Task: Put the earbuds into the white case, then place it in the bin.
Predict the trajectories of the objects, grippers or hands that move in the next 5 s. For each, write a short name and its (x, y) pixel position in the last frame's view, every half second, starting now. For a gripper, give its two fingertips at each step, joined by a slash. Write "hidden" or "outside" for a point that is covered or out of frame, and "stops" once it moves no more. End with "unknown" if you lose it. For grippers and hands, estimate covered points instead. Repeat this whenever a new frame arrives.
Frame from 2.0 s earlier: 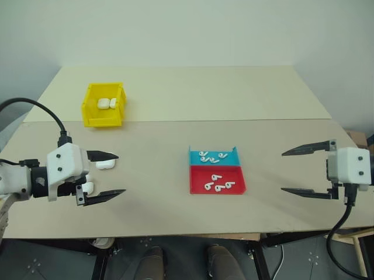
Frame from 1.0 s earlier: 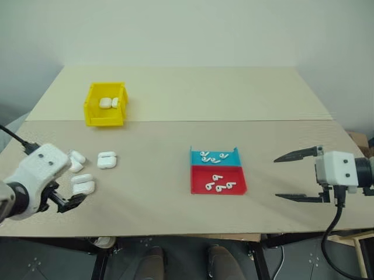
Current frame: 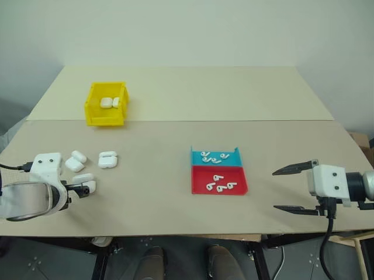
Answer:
white earbud case: (84, 184) (86, 183) (87, 182) (88, 181) (108, 167) (128, 153) (160, 135) (174, 150) (171, 171) (167, 187) (168, 185)
left gripper: (67, 188)/(89, 191) (74, 187)/(100, 183) (77, 188)/(100, 183) (77, 187)/(102, 182) (97, 171)/(120, 171) (118, 156)/(139, 160) (151, 135)/(171, 144) (167, 147)/(184, 165) (166, 163)/(179, 185) (164, 176)/(174, 202) (165, 174)/(175, 199)
right gripper: (272, 174)/(273, 206) (273, 176)/(274, 207) (273, 176)/(273, 206) (273, 176)/(274, 207) (274, 172)/(274, 204) (275, 169)/(274, 200) (275, 163)/(274, 196) (261, 148)/(258, 183) (240, 162)/(243, 190) (229, 174)/(235, 191) (227, 175)/(233, 191)

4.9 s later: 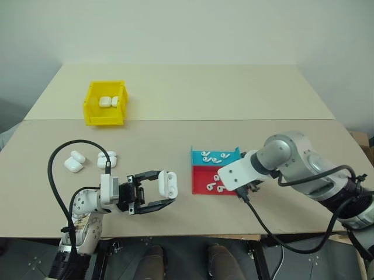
white earbud case: (168, 185) (168, 188) (168, 188) (168, 188) (168, 187) (167, 187) (167, 186) (175, 173) (188, 152) (193, 146) (194, 145)
white earbud: hidden hidden hidden hidden hidden hidden hidden (229, 146) (217, 125) (206, 127) (201, 133)
left gripper: (165, 173)/(175, 199) (165, 176)/(175, 201) (165, 177)/(175, 202) (165, 177)/(175, 202) (165, 176)/(175, 201) (165, 175)/(174, 200) (164, 175)/(174, 199) (171, 161)/(183, 189) (183, 141)/(198, 170) (187, 136)/(203, 165) (188, 135)/(205, 164)
right gripper: (227, 175)/(233, 191) (227, 177)/(233, 191) (227, 178)/(233, 190) (227, 179)/(233, 190) (228, 180)/(232, 189) (228, 181)/(232, 189) (228, 182)/(232, 188) (227, 149)/(226, 159) (214, 118)/(211, 132) (203, 119)/(201, 134) (198, 125)/(197, 140)

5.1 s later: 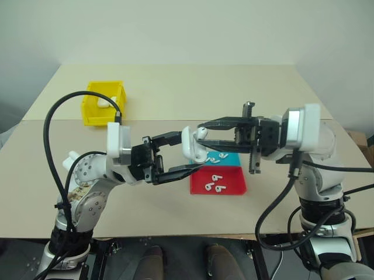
white earbud case: (194, 145) (194, 145) (195, 147) (188, 160) (182, 175) (176, 191) stops
white earbud: (200, 134) (198, 134) (198, 141) (192, 153) (185, 169) (179, 184) stops
left gripper: (188, 135)/(205, 164) (188, 135)/(205, 164) (189, 138)/(204, 166) (184, 150)/(196, 177) (179, 165)/(189, 190) (174, 179)/(181, 204) stops
right gripper: (198, 126)/(196, 141) (195, 127)/(193, 141) (196, 125)/(195, 150) (205, 137)/(207, 157) (211, 143)/(215, 159) (217, 150)/(223, 161) (216, 151)/(222, 161) stops

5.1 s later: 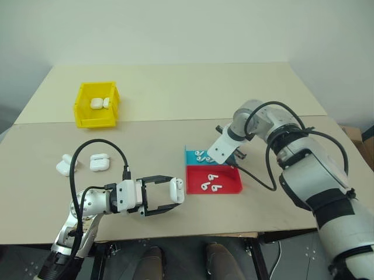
white earbud case: (177, 190) (179, 180) (196, 139) (202, 141) (202, 144) (201, 145) (202, 148) (212, 153) (211, 148) (205, 129) hidden
white earbud: (180, 184) (182, 174) (199, 133) (205, 134) (205, 136) (205, 138) (202, 141) hidden hidden hidden hidden
white earbud: hidden (218, 137) (257, 98) (232, 120) (209, 142) (207, 149) (207, 154) (214, 157) hidden hidden hidden
left gripper: (175, 178)/(181, 203) (176, 169)/(184, 193) (191, 131)/(206, 157) (196, 133)/(211, 159) (197, 135)/(212, 162) (197, 136)/(211, 163) (197, 138)/(209, 164) (207, 142)/(217, 165) (205, 139)/(215, 161) (178, 116)/(193, 131) (98, 99)/(121, 97)
right gripper: (217, 153)/(221, 159) (217, 134)/(221, 141) (256, 91)/(250, 104) (233, 113)/(226, 126) (210, 136)/(205, 147) (210, 141)/(206, 155) (218, 139)/(215, 157) (202, 142)/(202, 145) (204, 143)/(204, 146) (214, 121)/(215, 123) (230, 133)/(230, 135)

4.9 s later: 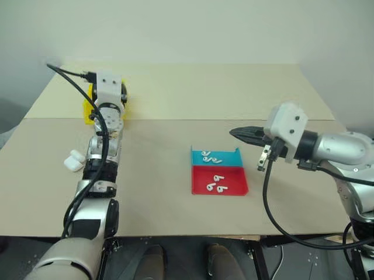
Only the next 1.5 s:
left gripper: (99, 97)/(123, 95) (92, 107)/(115, 104) (87, 90)/(130, 85) (144, 129)/(156, 157)
right gripper: (229, 131)/(230, 133) (231, 139)/(231, 141) (233, 142)/(234, 143) (262, 167)/(262, 170)

